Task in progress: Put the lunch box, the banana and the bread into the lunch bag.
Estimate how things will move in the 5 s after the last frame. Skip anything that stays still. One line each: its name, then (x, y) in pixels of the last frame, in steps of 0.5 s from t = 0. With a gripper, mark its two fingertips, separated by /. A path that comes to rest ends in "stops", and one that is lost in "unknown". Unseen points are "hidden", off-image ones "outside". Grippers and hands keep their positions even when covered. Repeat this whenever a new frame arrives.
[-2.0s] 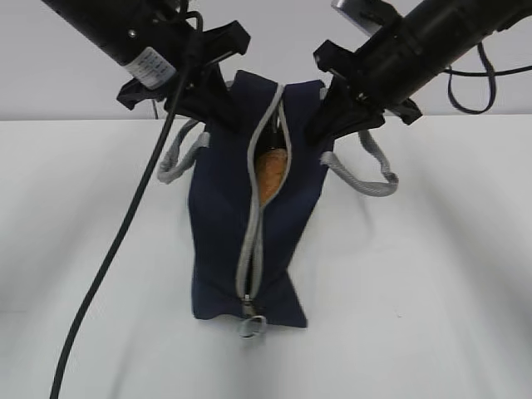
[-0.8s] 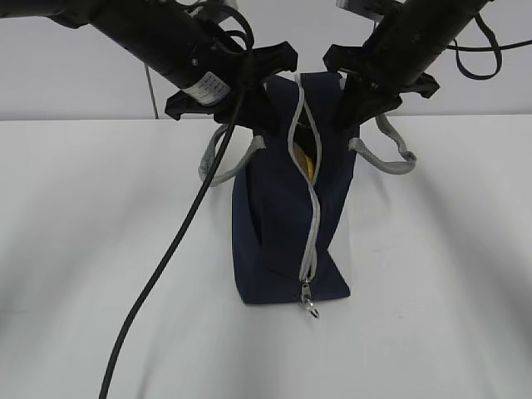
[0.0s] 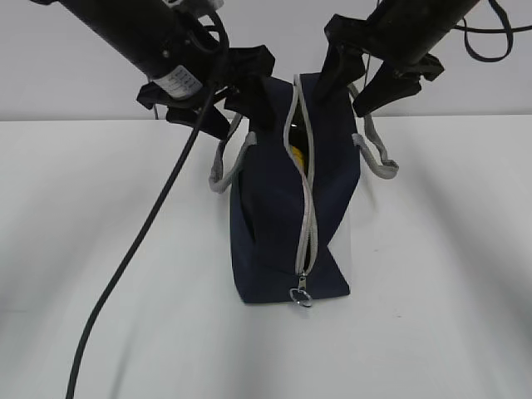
robot's left gripper: (235, 131)/(270, 123) (210, 90)/(247, 86) (208, 125)/(245, 128) (177, 155)/(210, 165) (173, 161)/(203, 174) (173, 160)/(203, 174) (173, 160)/(203, 174) (173, 162)/(202, 175) stops
robot's right gripper: (315, 106)/(350, 113) (350, 100)/(390, 106) (360, 182)/(392, 174) (351, 324)/(366, 280) (339, 303)/(358, 268) (338, 319)/(355, 276) (316, 329)/(328, 296) (307, 341)/(317, 308) (300, 337)/(311, 305) (297, 333)/(306, 310) (300, 323)/(304, 313)

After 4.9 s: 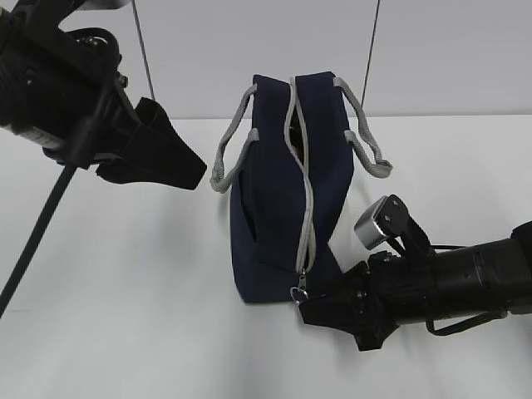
navy lunch bag: (290, 190) (290, 190) (290, 190) (289, 190) (290, 190) (289, 189) (288, 188) (288, 186) (290, 180) (290, 173) (287, 169)
robot's right gripper: (299, 324)/(304, 311) (307, 320)/(307, 320) (305, 322)/(307, 319) (298, 325)/(303, 310) (301, 319)/(302, 316) (304, 322)/(304, 322) (322, 311)/(322, 311) (326, 281)/(326, 281) (317, 239)/(317, 239) (308, 196)/(308, 196) (302, 146)/(302, 146)

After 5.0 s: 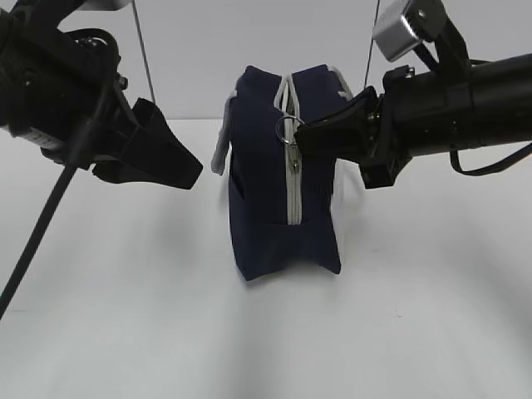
navy lunch bag: (287, 169) (281, 156) (285, 163) (287, 162) (288, 161) (288, 163) (288, 165) (290, 164) (288, 165) (282, 173) (281, 182)
robot's left gripper: (171, 163)/(195, 176) (170, 163)/(195, 176) (175, 154)/(199, 168) (196, 153)/(217, 169) (222, 166)/(245, 180) (237, 188)/(259, 200) (243, 191)/(262, 206) (258, 187)/(265, 192) (260, 199)/(261, 200) (257, 218)/(258, 219) (251, 245)/(252, 246)
robot's right gripper: (301, 143)/(301, 143) (294, 96)/(294, 96) (299, 135)/(299, 135) (306, 99)/(306, 99) (306, 99)/(306, 99) (305, 103)/(305, 103) (302, 107)/(302, 107) (299, 108)/(299, 108) (298, 95)/(298, 95) (294, 60)/(294, 60) (291, 47)/(291, 47)

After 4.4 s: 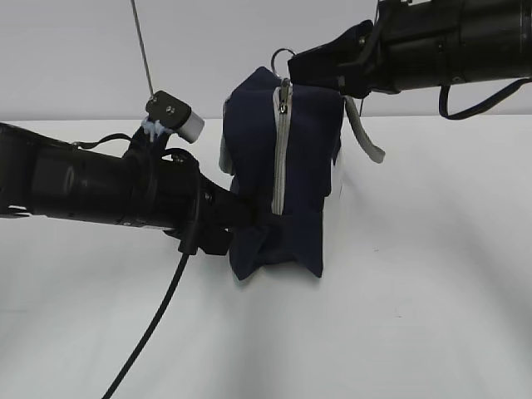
navy lunch bag: (283, 170) (282, 179) (281, 189) (281, 194) stops
robot's left gripper: (258, 214)/(259, 215) (254, 238)/(255, 239) (250, 258)/(251, 259) (251, 259)/(252, 260) (252, 260)/(253, 261) (244, 256)/(253, 259) (174, 181)/(198, 159) (165, 140)/(191, 110) (196, 145)/(220, 112) (232, 151)/(246, 136) (246, 142)/(247, 141)
robot's right gripper: (296, 71)/(296, 71) (296, 45)/(296, 45) (280, 59)/(280, 59) (290, 41)/(290, 41) (282, 46)/(282, 46) (270, 62)/(270, 62) (272, 64)/(272, 64) (276, 55)/(276, 55) (280, 61)/(280, 61) (280, 61)/(280, 61) (287, 54)/(287, 54)

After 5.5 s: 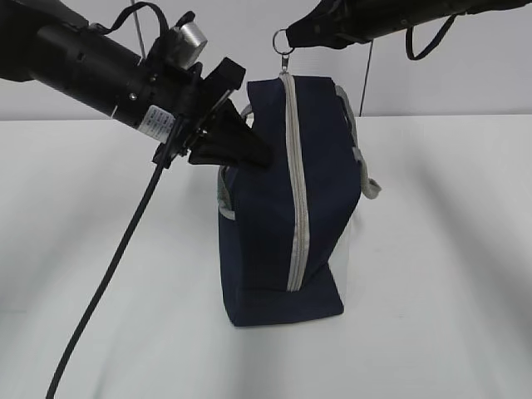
navy lunch bag: (288, 200) (288, 203) (287, 209) stops
robot's left gripper: (269, 165)/(270, 164) (269, 172)/(270, 171) (263, 174)/(264, 173) (258, 173)/(260, 172) (207, 115)/(234, 81) (231, 118)/(252, 89) (254, 113)/(265, 97) (262, 103)/(262, 103) (263, 104)/(263, 104) (268, 101)/(268, 101) (272, 99)/(272, 99)
robot's right gripper: (297, 43)/(297, 43) (284, 62)/(284, 62) (290, 87)/(290, 87) (285, 95)/(285, 95) (285, 96)/(285, 96) (285, 97)/(285, 97) (285, 97)/(285, 97) (287, 102)/(287, 102) (304, 100)/(304, 100) (295, 106)/(295, 106) (291, 115)/(291, 115)

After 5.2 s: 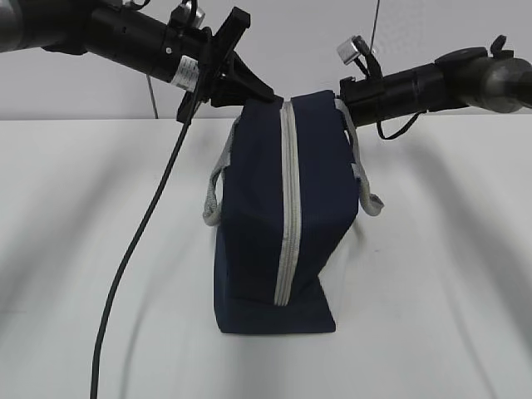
robot's left gripper: (273, 99)/(273, 99) (274, 97)/(274, 97) (266, 111)/(278, 96) (246, 122)/(271, 101) (168, 99)/(204, 91) (91, 70)/(136, 68) outside/(48, 119) outside outside stops
robot's right gripper: (293, 128)/(293, 128) (301, 145)/(301, 145) (291, 100)/(298, 97) (300, 42)/(312, 50) (333, 42)/(355, 52) (361, 77)/(393, 84) (459, 112)/(502, 115) outside outside stops

